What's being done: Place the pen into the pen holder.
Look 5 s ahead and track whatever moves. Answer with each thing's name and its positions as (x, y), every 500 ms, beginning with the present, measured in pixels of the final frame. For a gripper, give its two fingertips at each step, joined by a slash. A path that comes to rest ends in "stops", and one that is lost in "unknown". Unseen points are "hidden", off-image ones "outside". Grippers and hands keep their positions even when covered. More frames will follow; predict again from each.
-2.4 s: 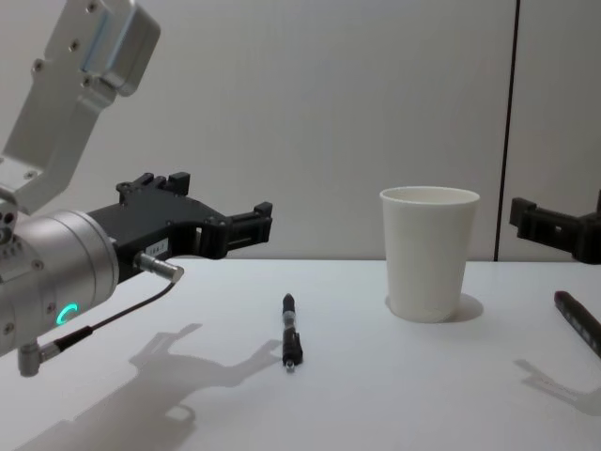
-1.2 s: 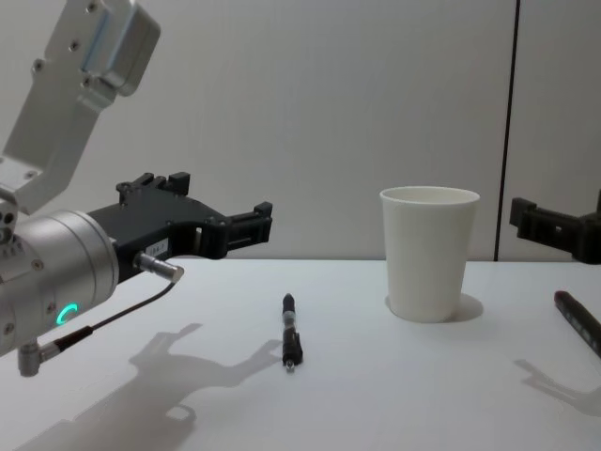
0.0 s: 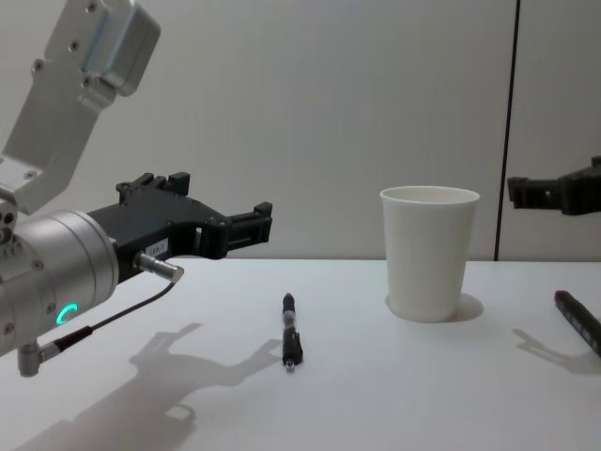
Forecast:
right gripper: (515, 192)/(599, 173) (536, 207)/(599, 189) (556, 222)/(599, 205) (557, 243)/(599, 228) (547, 272)/(599, 260) (535, 301)/(599, 292) (527, 312)/(599, 305) (524, 315)/(599, 308) (528, 315)/(599, 309) (531, 315)/(599, 309) (535, 315)/(599, 309)

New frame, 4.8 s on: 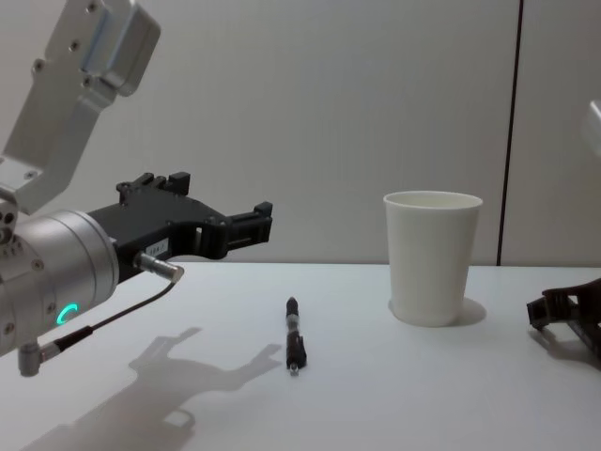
black marker with red ends: (588, 333) (587, 333) (586, 333) (584, 332) (581, 332) (583, 322) (590, 274) (594, 222) (589, 155) (583, 89) (511, 95)
right gripper: (533, 315)/(599, 309) (538, 315)/(595, 310) (543, 315)/(588, 310) (548, 315)/(580, 310) (552, 315)/(577, 310) (554, 304)/(578, 300) (561, 252)/(584, 247) (565, 197)/(589, 192) (559, 131)/(584, 126) (552, 65)/(579, 59) (483, 77)/(510, 69)

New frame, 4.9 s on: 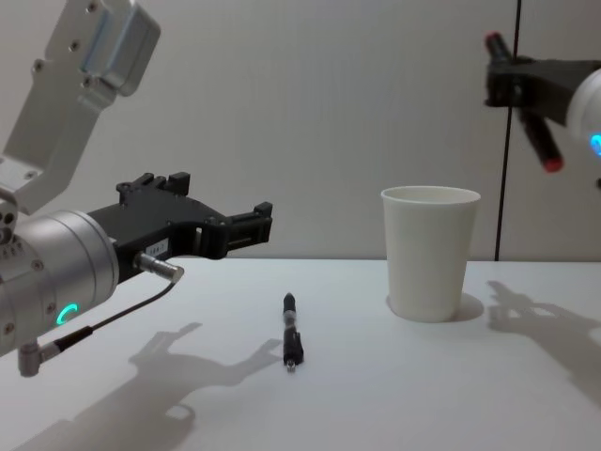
black marker with red ends: (523, 101) (479, 84) (455, 98) (427, 115) (418, 138) (419, 157) (423, 172) (432, 201) (433, 222) (425, 225) (423, 225)
right gripper: (496, 83)/(523, 75) (451, 66)/(478, 59) (426, 84)/(453, 75) (398, 103)/(425, 94) (388, 126)/(416, 116) (390, 145)/(417, 135) (396, 160)/(422, 150) (399, 163)/(438, 156) (399, 150)/(460, 141) (398, 128)/(479, 114) (455, 87)/(539, 78)

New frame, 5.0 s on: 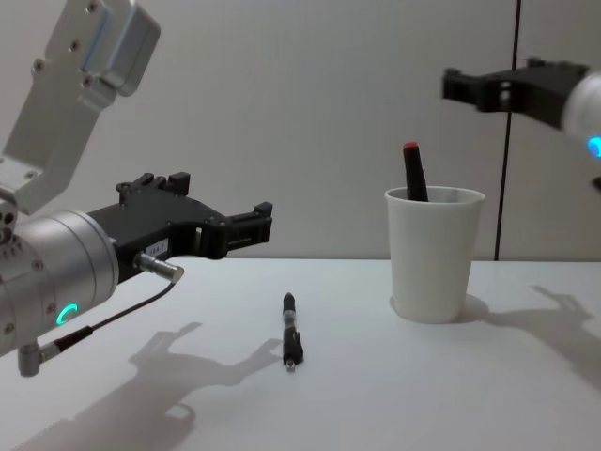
left gripper: (181, 185)/(265, 221) (181, 185)/(265, 221) (181, 185)/(265, 221) (181, 185)/(265, 221) (181, 185)/(265, 221) (193, 215)/(275, 248) (211, 259)/(289, 289) (238, 292)/(313, 324) (256, 311)/(329, 344) (257, 301)/(331, 330) (253, 282)/(329, 305)
right gripper: (450, 85)/(535, 75) (527, 121)/(585, 113) (545, 150)/(599, 143) (534, 177)/(599, 170) (522, 204)/(599, 197) (518, 213)/(599, 206) stops

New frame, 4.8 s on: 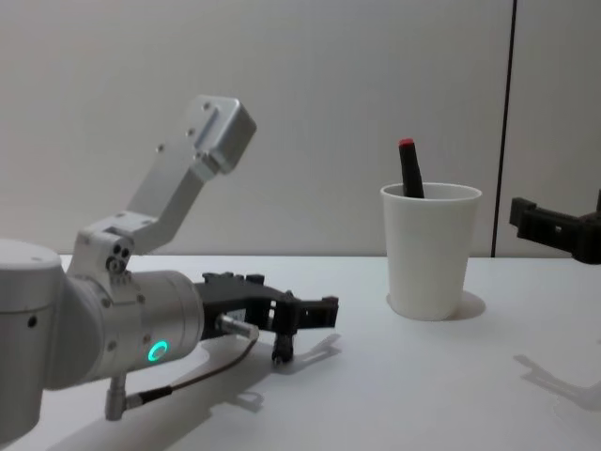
left gripper: (255, 288)/(331, 312) (250, 276)/(326, 298) (247, 277)/(324, 297) (248, 296)/(324, 315) (248, 312)/(324, 331) (247, 320)/(322, 339) (249, 323)/(317, 340) (253, 325)/(313, 340) (256, 326)/(308, 339) (259, 327)/(305, 338) (263, 329)/(301, 338)

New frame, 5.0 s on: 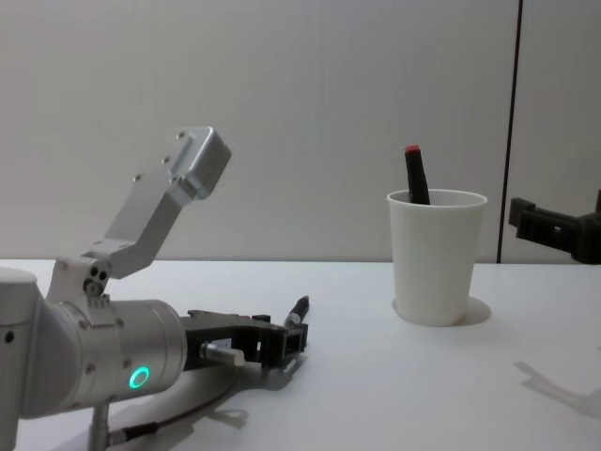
black ballpoint pen: (285, 332) (283, 331) (284, 331) (286, 332) (284, 328) (274, 310) (247, 235) (262, 154) (302, 101) (320, 79) (325, 72)
left gripper: (263, 329)/(301, 338) (266, 329)/(298, 338) (270, 330)/(295, 337) (273, 332)/(292, 336) (270, 327)/(288, 333) (259, 310)/(278, 315) (230, 238)/(251, 243) (242, 159)/(264, 163) (279, 108)/(302, 113) (296, 88)/(318, 93) (301, 82)/(323, 88)
right gripper: (518, 213)/(599, 206) (518, 213)/(599, 206) (518, 213)/(599, 206) (518, 213)/(599, 206) (518, 213)/(599, 206) (518, 213)/(599, 206) (518, 213)/(599, 206) (518, 213)/(599, 206) (516, 212)/(599, 207) (499, 197)/(581, 202) (462, 154)/(532, 181)

